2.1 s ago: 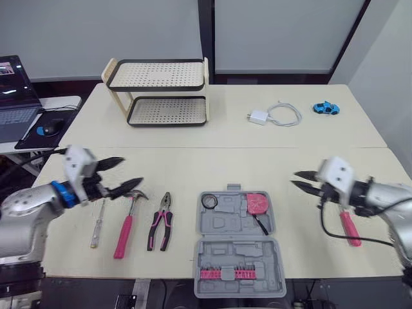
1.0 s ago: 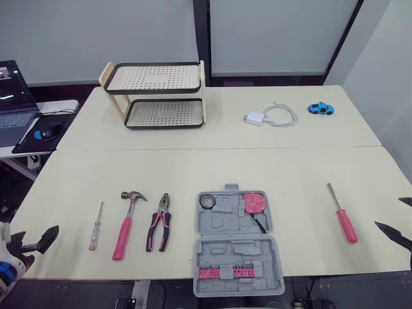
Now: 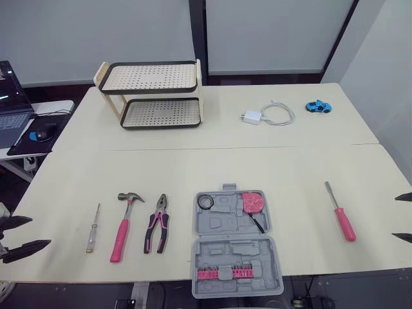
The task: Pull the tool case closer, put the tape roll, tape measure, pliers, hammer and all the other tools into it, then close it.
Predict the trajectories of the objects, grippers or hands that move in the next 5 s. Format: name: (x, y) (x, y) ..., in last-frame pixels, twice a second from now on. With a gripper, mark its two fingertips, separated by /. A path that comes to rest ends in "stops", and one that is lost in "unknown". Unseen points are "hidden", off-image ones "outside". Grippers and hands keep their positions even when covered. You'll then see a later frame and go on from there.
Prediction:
pink and black pliers: (158, 223) (159, 223) (158, 223) (165, 220) (165, 220) (165, 220) (167, 218) (189, 212) (211, 205) (224, 201) (225, 202)
clear tester screwdriver: (94, 229) (95, 227) (94, 229) (103, 221) (103, 221) (102, 221) (105, 220) (102, 221) (99, 223) stops
black tape roll: (205, 202) (207, 201) (205, 202) (212, 201) (212, 201) (212, 201) (214, 200) (212, 200) stops
pink tape measure: (253, 203) (254, 203) (253, 203) (260, 204) (260, 204) (260, 204) (261, 205) (259, 204) (257, 203) stops
left gripper: (33, 220)/(51, 241) (32, 228)/(51, 248) (48, 223)/(74, 234) (119, 215)/(147, 221) (147, 225)/(173, 219) (153, 222)/(181, 218) (164, 211)/(175, 210) (189, 203)/(195, 209) (213, 196)/(215, 209) (229, 192)/(228, 209) (230, 193)/(229, 210)
right gripper: (394, 198)/(391, 234) (391, 198)/(390, 232) (356, 181)/(357, 218) (295, 177)/(303, 216) (281, 178)/(289, 216) (279, 179)/(286, 218) (283, 179)/(290, 217) (274, 181)/(275, 218) (264, 184)/(259, 219) (250, 187)/(243, 220) (239, 193)/(235, 222)

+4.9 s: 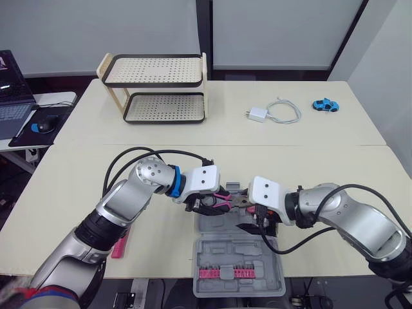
pink and black pliers: (225, 202) (225, 203) (226, 208) (228, 213) (227, 217) (224, 219) stops
left gripper: (230, 193)/(229, 210) (230, 194)/(229, 211) (206, 195)/(203, 220) (182, 196)/(178, 229) (178, 198)/(174, 233) (182, 199)/(176, 235) (183, 198)/(179, 233) (183, 198)/(180, 233) (182, 200)/(179, 235) (180, 202)/(177, 237) (166, 202)/(168, 234)
right gripper: (240, 192)/(236, 225) (236, 197)/(233, 208) (240, 203)/(238, 212) (244, 208)/(244, 216) (242, 212)/(241, 218) (239, 214)/(238, 220) (233, 213)/(232, 220) (225, 211)/(223, 217) (225, 214)/(224, 219) (225, 217)/(225, 220) (239, 206)/(239, 208)

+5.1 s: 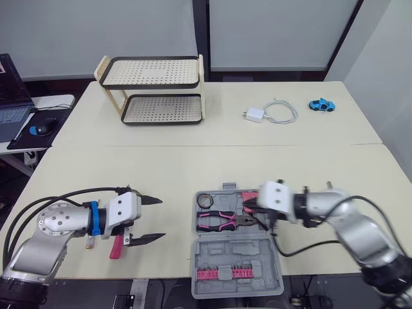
pink and black pliers: (225, 221) (226, 221) (226, 221) (225, 221) (226, 220) (229, 217) (228, 210) (228, 205) (228, 200) stops
grey tool case: (235, 243) (236, 243) (235, 243) (235, 243) (235, 242) (236, 238) (236, 230) (235, 225) (234, 219) (234, 217) (233, 216)
black tape roll: (205, 201) (206, 201) (206, 201) (205, 201) (206, 201) (209, 196) (209, 191) (209, 186) (209, 182) stops
pink tape measure: (252, 201) (254, 202) (253, 202) (253, 202) (254, 202) (256, 200) (255, 193) (255, 189) (254, 185) stops
left gripper: (163, 202)/(166, 234) (162, 245)/(163, 247) (185, 242)/(185, 245) (196, 235)/(196, 238) (201, 234)/(201, 236) (203, 229)/(203, 230) (205, 222)/(205, 224) (204, 217)/(204, 219) (204, 212)/(204, 214) stops
right gripper: (243, 203)/(243, 205) (290, 232)/(289, 234) (282, 234)/(282, 236) (274, 233)/(274, 235) (270, 233)/(270, 235) (268, 230)/(267, 232) (267, 221)/(266, 223) (266, 217)/(265, 219) (265, 213)/(264, 215) stops

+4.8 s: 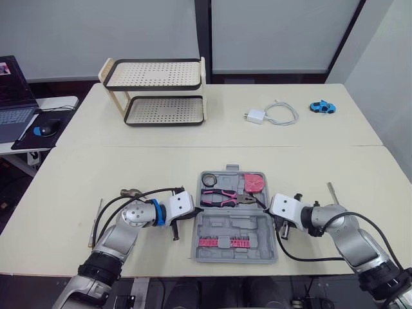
left gripper: (203, 209)/(203, 211) (203, 209)/(203, 211) (187, 206)/(187, 208) (110, 201)/(114, 205) (42, 211)/(59, 223) (27, 221)/(51, 236) (26, 224)/(51, 237) (31, 230)/(59, 239) (46, 234)/(75, 239) (81, 225)/(109, 224) (92, 223)/(110, 221)
right gripper: (264, 211)/(263, 212) (263, 209)/(263, 211) (279, 207)/(279, 209) (331, 199)/(331, 201) (386, 194)/(380, 216) (399, 195)/(391, 229) (391, 190)/(384, 223) (336, 178)/(335, 214) (265, 168)/(272, 207) (255, 168)/(262, 208) (250, 166)/(257, 206)

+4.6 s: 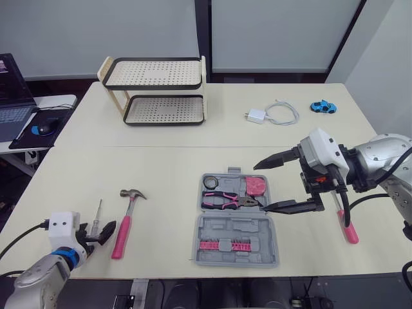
clear tester screwdriver: (96, 224) (97, 225) (97, 225) (85, 198) (161, 197) (219, 205) (224, 212) (227, 219) (230, 222) (230, 221) (229, 218)
left gripper: (88, 223)/(115, 221) (93, 223)/(109, 221) (99, 222)/(103, 222) (87, 195)/(92, 197) (164, 194)/(166, 200) (214, 205)/(216, 213) (224, 212)/(226, 216) (228, 218)/(230, 222) (230, 221)/(232, 225) (230, 218)/(233, 226) (230, 206)/(233, 230)
right gripper: (253, 169)/(259, 209) (249, 165)/(256, 206) (245, 161)/(252, 203) (250, 161)/(255, 203) (286, 178)/(286, 217) (295, 196)/(294, 235) (293, 196)/(290, 233) (291, 195)/(287, 231) stops

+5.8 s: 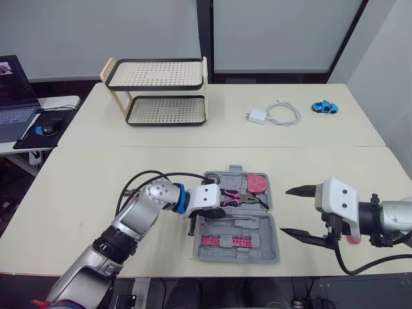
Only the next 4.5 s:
left gripper: (226, 213)/(227, 216) (228, 216)/(228, 218) (227, 205)/(228, 208) (170, 186)/(172, 188) (75, 193)/(86, 193) (35, 226)/(67, 219) (36, 229)/(68, 224) (78, 218)/(107, 215) (115, 207)/(142, 205) (126, 204)/(152, 203)
right gripper: (285, 192)/(279, 229) (285, 193)/(279, 230) (284, 190)/(278, 226) (317, 181)/(303, 213) (380, 190)/(356, 212) (411, 216)/(386, 232) (331, 179)/(321, 212) (285, 175)/(287, 214) (269, 176)/(274, 216) (269, 178)/(274, 218)

